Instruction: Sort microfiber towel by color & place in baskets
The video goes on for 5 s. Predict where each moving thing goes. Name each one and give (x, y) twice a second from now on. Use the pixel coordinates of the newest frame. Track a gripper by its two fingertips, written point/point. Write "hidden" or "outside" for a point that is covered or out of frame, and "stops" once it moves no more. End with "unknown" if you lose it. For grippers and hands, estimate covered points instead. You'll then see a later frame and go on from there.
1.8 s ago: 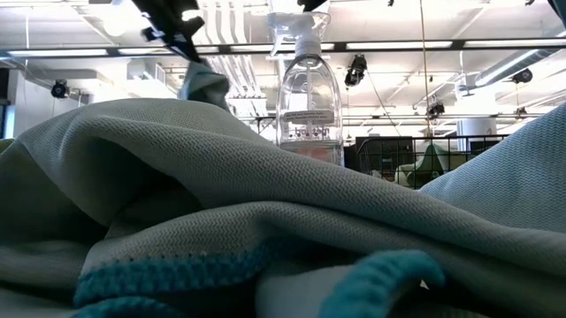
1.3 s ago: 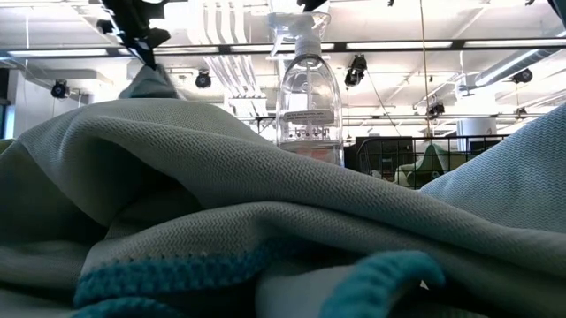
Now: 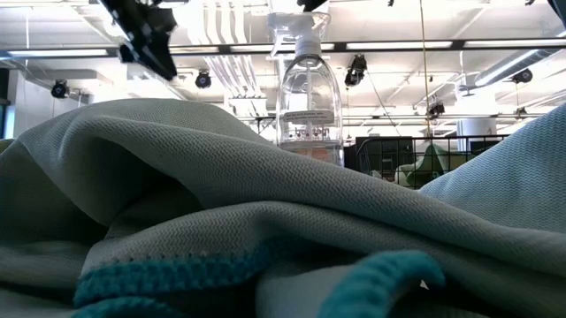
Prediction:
robot's left gripper: (172, 80)/(175, 77) (224, 124)/(227, 120) (262, 139)/(264, 135) (280, 161)/(282, 156) (304, 171)/(305, 165) (295, 187)/(299, 184) (276, 197)/(280, 196) (274, 202)/(278, 202) (274, 202)/(275, 202) (271, 202)/(271, 202) (281, 155)/(281, 155)
robot's right gripper: (306, 5)/(311, 11) (306, 5)/(311, 12) (312, 8)/(316, 15) (318, 12)/(323, 19) stops

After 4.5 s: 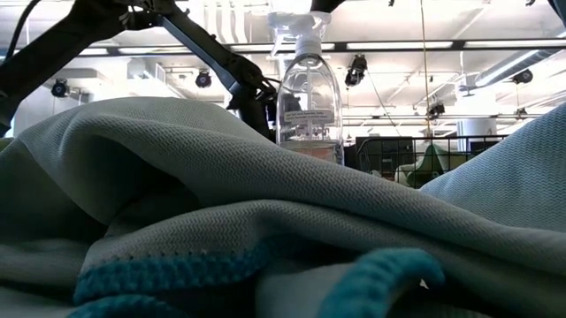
light grey microfiber towel: hidden hidden (262, 137) (234, 120) (198, 124) (161, 128) hidden hidden hidden hidden hidden
robot's left gripper: (271, 202)/(271, 202) (281, 155)/(281, 155) (258, 108)/(258, 108) (224, 83)/(224, 83) (192, 46)/(192, 46) (155, 84)/(155, 84) (145, 87)/(148, 88) (110, 78)/(114, 71) (67, 123)/(71, 119) (58, 143)/(61, 139) (64, 150)/(67, 147)
robot's right gripper: (318, 12)/(323, 19) (318, 12)/(323, 19) (319, 12)/(323, 19) (321, 23)/(325, 29) stops

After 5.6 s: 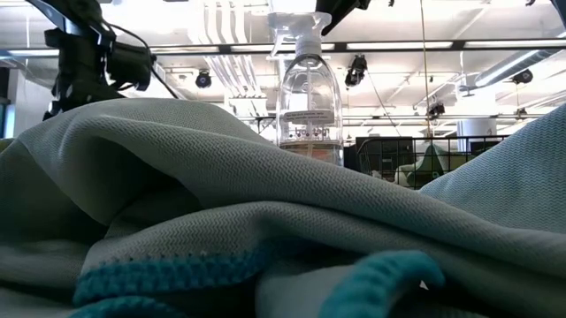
green microfiber towel: (27, 163) (27, 163) (27, 163) (27, 163) (27, 164) (28, 168) hidden hidden hidden hidden (237, 88)
robot's left gripper: (77, 167)/(82, 163) (81, 170)/(85, 165) (85, 151)/(87, 144) (69, 160)/(67, 153) (64, 190)/(60, 188) (58, 215)/(52, 215) (61, 218)/(56, 219) (88, 208)/(87, 208) (87, 194)/(87, 194) (164, 119)/(164, 119) (209, 34)/(209, 34)

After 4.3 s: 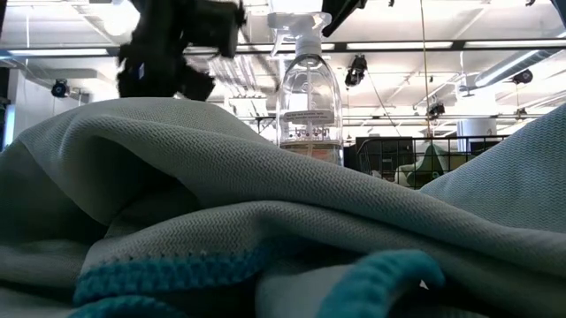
green microfiber towel: hidden hidden (231, 86) (207, 74) (216, 70) (225, 66) (224, 65) (221, 64) (217, 64) (218, 65) (231, 67)
robot's left gripper: (133, 152)/(133, 152) (195, 68)/(195, 68) outside outside outside outside outside outside outside outside outside
robot's right gripper: (327, 30)/(330, 34) (325, 29)/(328, 34) (294, 11)/(298, 17) outside outside outside outside outside outside stops

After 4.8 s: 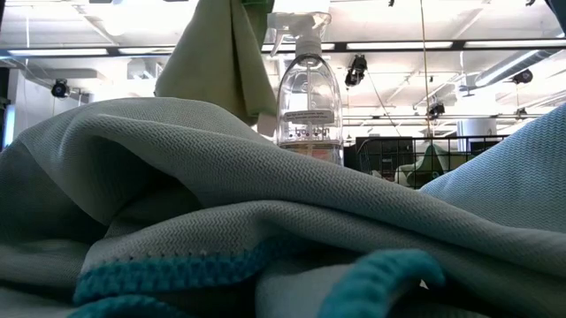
green microfiber towel: (218, 65) (249, 69) (280, 73) (323, 74) (377, 67) (412, 60) (433, 84) (436, 102) (438, 120) (440, 137) (442, 151)
robot's right gripper: outside outside outside outside outside outside (424, 22)/(424, 22) (445, 64)/(445, 64) (459, 88)/(459, 88) (455, 88)/(458, 86) (445, 82)/(454, 78)

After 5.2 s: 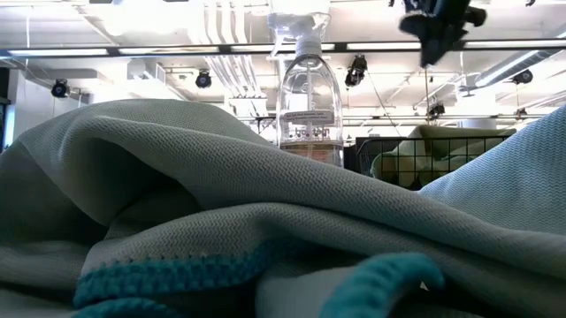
robot's left gripper: outside outside (125, 2)/outside (124, 24)/(122, 6) (148, 17)/outside (158, 2)/outside outside outside outside stops
robot's right gripper: (423, 69)/(431, 67) (407, 48)/(414, 51) (398, 65)/(403, 70) (410, 67)/(413, 75) (464, 71)/(467, 82) (515, 56)/(517, 70) outside outside outside outside outside

